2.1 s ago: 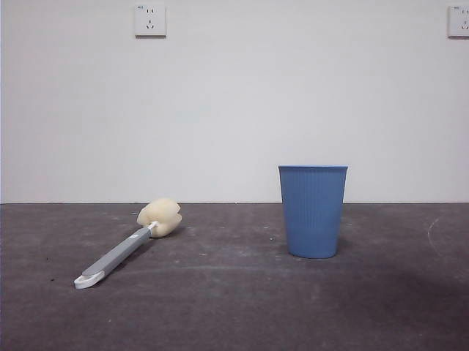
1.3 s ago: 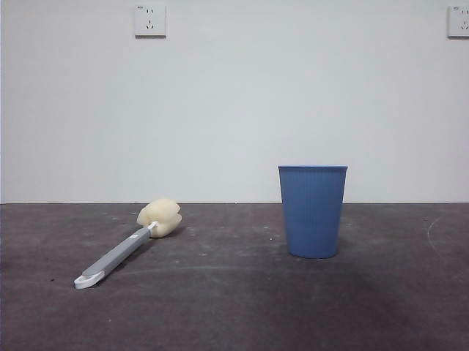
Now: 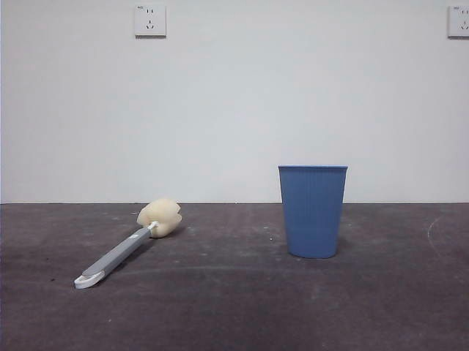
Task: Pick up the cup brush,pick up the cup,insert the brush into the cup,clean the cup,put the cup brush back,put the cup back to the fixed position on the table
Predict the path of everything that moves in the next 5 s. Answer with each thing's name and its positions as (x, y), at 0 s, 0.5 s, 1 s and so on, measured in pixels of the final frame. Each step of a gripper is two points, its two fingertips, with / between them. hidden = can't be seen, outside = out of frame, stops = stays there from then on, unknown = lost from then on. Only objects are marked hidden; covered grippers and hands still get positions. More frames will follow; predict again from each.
sponge cup brush with grey handle: (130, 243) (130, 243) (130, 243) (130, 243) (130, 243) (130, 243) (145, 231) (121, 169) (79, 103) (67, 94) (65, 98)
left gripper: outside outside outside (35, 162)/(103, 143) (54, 202)/(113, 191) (80, 257)/(127, 258) (99, 253)/(114, 257) (60, 182)/(72, 186) (0, 105)/(5, 111) (0, 91)/(0, 99) (0, 94)/(0, 102)
right gripper: outside outside outside outside outside outside outside outside (377, 73)/(432, 128) (334, 188)/(394, 214) (309, 216)/(364, 227)

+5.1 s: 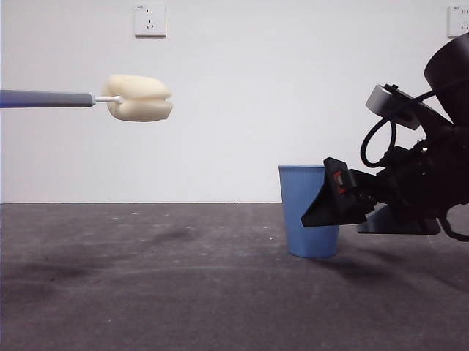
sponge cup brush with grey handle: (64, 99) (64, 99) (64, 100) (65, 101) (70, 108) (87, 136) (111, 170) (139, 186) (183, 201) (140, 213) (157, 210)
blue ribbed plastic cup: (312, 211) (312, 211) (312, 211) (318, 205) (338, 186) (388, 154) (398, 178) (353, 190) (301, 191) (284, 191) (285, 190)
left gripper: (0, 95)/(0, 102) (0, 95)/(0, 102) (0, 96)/(0, 103) (0, 96)/(0, 103) (0, 102)/(0, 109) (0, 128)/(0, 136) (0, 157)/(0, 167) (19, 174)/(16, 186) (86, 199)/(79, 214) (15, 215)/(7, 232) (43, 212)/(35, 228)
right gripper: (303, 222)/(358, 230) (290, 220)/(339, 225) (282, 222)/(318, 226) (289, 223)/(319, 226) (317, 213)/(348, 210) (394, 196)/(421, 174) (432, 222)/(433, 190) (389, 230)/(373, 194) (339, 229)/(314, 193) (323, 232)/(300, 192) (324, 231)/(301, 191)

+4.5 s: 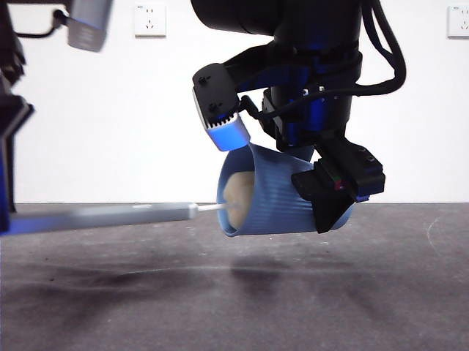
sponge cup brush with grey handle: (137, 214) (158, 210) (160, 207) (93, 199) (78, 162) (135, 163) (111, 217) (122, 241) stops
blue ribbed plastic cup: (283, 191) (285, 190) (288, 190) (293, 185) (305, 135) (305, 11) (318, 0) (322, 1) (325, 35) (327, 151) (325, 200)
left gripper: (10, 216)/(2, 233) (45, 211)/(37, 228) (57, 210)/(51, 225) (0, 204)/(0, 218) (23, 166)/(26, 174) (94, 184)/(107, 185) (70, 243)/(87, 245) (78, 256)/(108, 252) (58, 188)/(131, 154) (20, 107)/(90, 58) (5, 97)/(74, 46)
right gripper: (322, 232)/(299, 192) (324, 231)/(301, 191) (325, 231)/(303, 191) (321, 229)/(309, 190) (307, 173)/(321, 149) (272, 23)/(332, 29) (283, 0)/(342, 2) (286, 5)/(348, 14) (290, 59)/(350, 68) (297, 180)/(346, 181) (297, 224)/(341, 224)

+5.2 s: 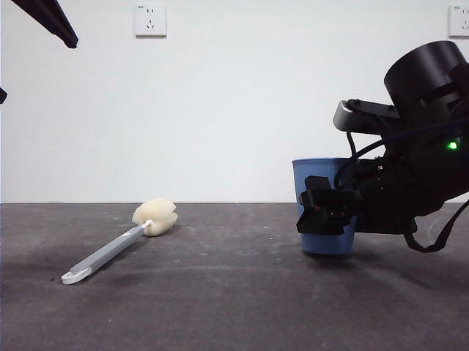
left gripper: (5, 97)/(74, 46) (4, 97)/(72, 49) (0, 101)/(68, 55) (0, 102)/(67, 56) (11, 102)/(74, 45) (53, 62)/(81, 0) (53, 62)/(81, 0) (52, 55)/(78, 0) outside outside outside
right gripper: (298, 229)/(343, 229) (296, 236)/(343, 236) (304, 255)/(365, 251) (339, 222)/(407, 225) (427, 29)/(468, 67) outside outside outside outside outside outside

